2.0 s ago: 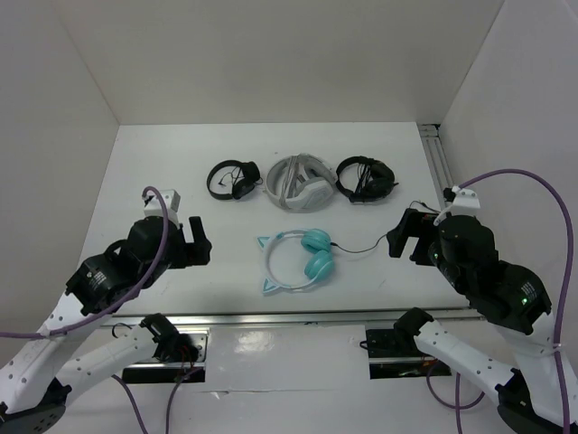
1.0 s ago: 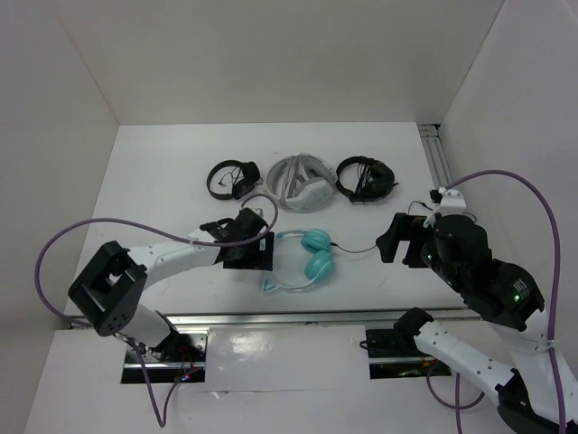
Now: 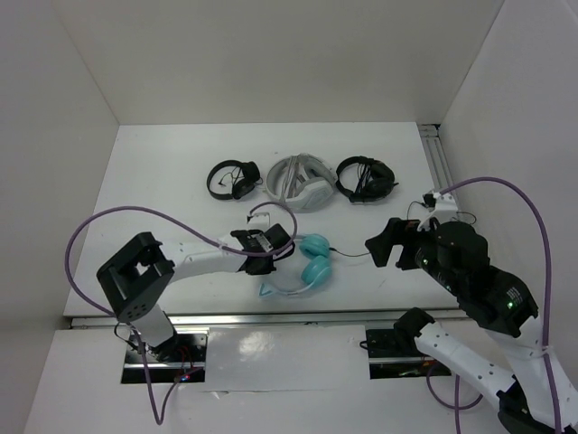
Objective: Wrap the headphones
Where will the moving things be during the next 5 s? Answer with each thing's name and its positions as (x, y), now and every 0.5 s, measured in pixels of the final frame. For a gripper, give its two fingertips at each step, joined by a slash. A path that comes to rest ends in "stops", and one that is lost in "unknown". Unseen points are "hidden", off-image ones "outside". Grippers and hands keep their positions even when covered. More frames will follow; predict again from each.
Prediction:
teal cat-ear headphones with black cable: (294, 265) (238, 231) (209, 227) (206, 220) (210, 223) (256, 264) (279, 285) (283, 295) (277, 293) (268, 300) (264, 278)
robot's left gripper: (260, 268)/(262, 268) (198, 236)/(200, 236) (163, 228)/(165, 228) (161, 221)/(163, 221) (158, 219)/(160, 218) (210, 238)/(212, 238) (255, 263)/(257, 264) (257, 268)/(258, 269) (254, 267)/(255, 269) (248, 267)/(249, 268) (242, 250)/(243, 252)
robot's right gripper: (367, 240)/(399, 238) (324, 248)/(343, 235) (285, 243)/(305, 225) (279, 241)/(289, 231) (291, 243)/(291, 243) (304, 218)/(304, 218) (321, 227)/(321, 227) (308, 231)/(308, 231) (296, 235)/(296, 235) (281, 245)/(284, 242) (265, 253)/(273, 241)

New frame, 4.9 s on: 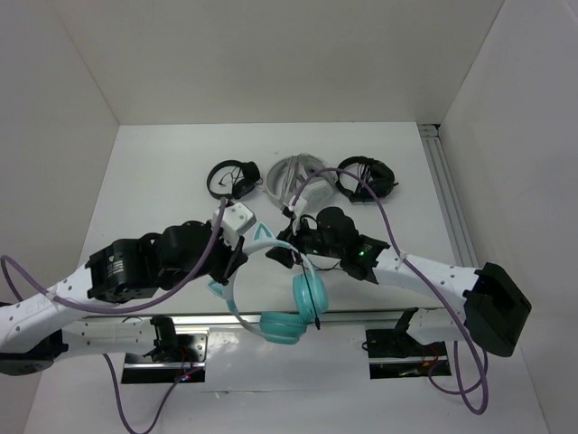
teal cat-ear headphones with black cable: (269, 287) (244, 247) (214, 209) (213, 190) (242, 230) (279, 265) (288, 269) (274, 276) (262, 280) (259, 277) (257, 265)
robot's left gripper: (246, 255)/(247, 256) (216, 228)/(218, 228) (171, 220)/(173, 219) (177, 192)/(179, 191) (204, 217)/(206, 217) (250, 251)/(252, 252) (256, 253)/(257, 254) (243, 259)/(245, 260) (233, 255)/(234, 256) (228, 254)/(229, 255) (222, 244)/(223, 245)
robot's right gripper: (266, 253)/(274, 241) (262, 256)/(268, 250) (266, 274)/(266, 274) (261, 311)/(261, 311) (273, 274)/(273, 274) (316, 218)/(316, 218) (327, 205)/(327, 205) (293, 223)/(294, 222) (271, 239)/(276, 235) (265, 233)/(284, 218) (284, 249)/(300, 230)

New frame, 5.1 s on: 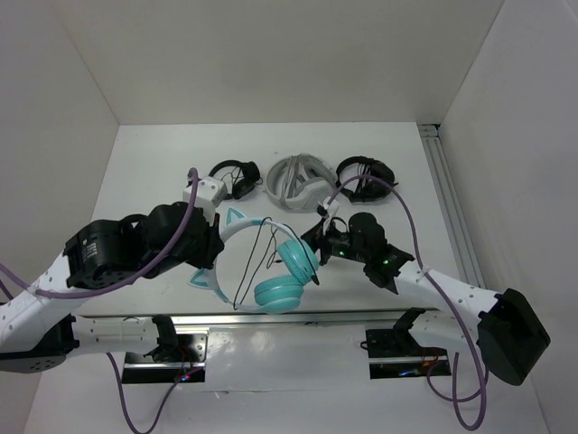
teal cat-ear headphones with black cable: (256, 263) (258, 262) (262, 260) (241, 221) (234, 211) (246, 224) (260, 249) (265, 279) (265, 283) (266, 279) (261, 273)
robot's left gripper: (221, 243)/(223, 244) (225, 242)/(227, 243) (227, 240)/(228, 241) (201, 221)/(203, 221) (190, 210)/(191, 210) (195, 219)/(197, 219) (216, 233)/(218, 233) (243, 264)/(245, 265) (231, 269)/(233, 270) (233, 260)/(235, 261) (228, 252)/(229, 252)
robot's right gripper: (285, 258)/(299, 238) (280, 261)/(295, 241) (273, 248)/(273, 248) (270, 272)/(270, 272) (258, 304)/(258, 304) (235, 306)/(235, 306) (261, 276)/(261, 276) (284, 255)/(286, 253) (279, 238)/(282, 234) (292, 236)/(294, 234) (294, 229)/(303, 221)

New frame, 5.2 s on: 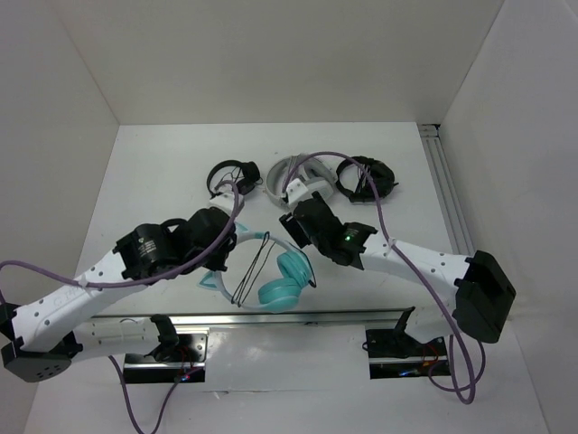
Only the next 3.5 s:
teal cat-ear headphones with black cable: (258, 270) (247, 259) (236, 257) (233, 244) stops
robot's left gripper: (225, 252)/(227, 252) (205, 252)/(207, 252) (200, 257)/(202, 257) (202, 246)/(203, 245) (181, 249)/(207, 238) (195, 221)/(223, 214) (108, 226)/(139, 231) (103, 247)/(135, 253)
robot's right gripper: (298, 228)/(316, 214) (316, 207)/(344, 196) (308, 203)/(340, 190) (298, 215)/(329, 199) (297, 223)/(327, 205) (319, 208)/(353, 196) (421, 198)/(450, 190) (407, 209)/(440, 200)

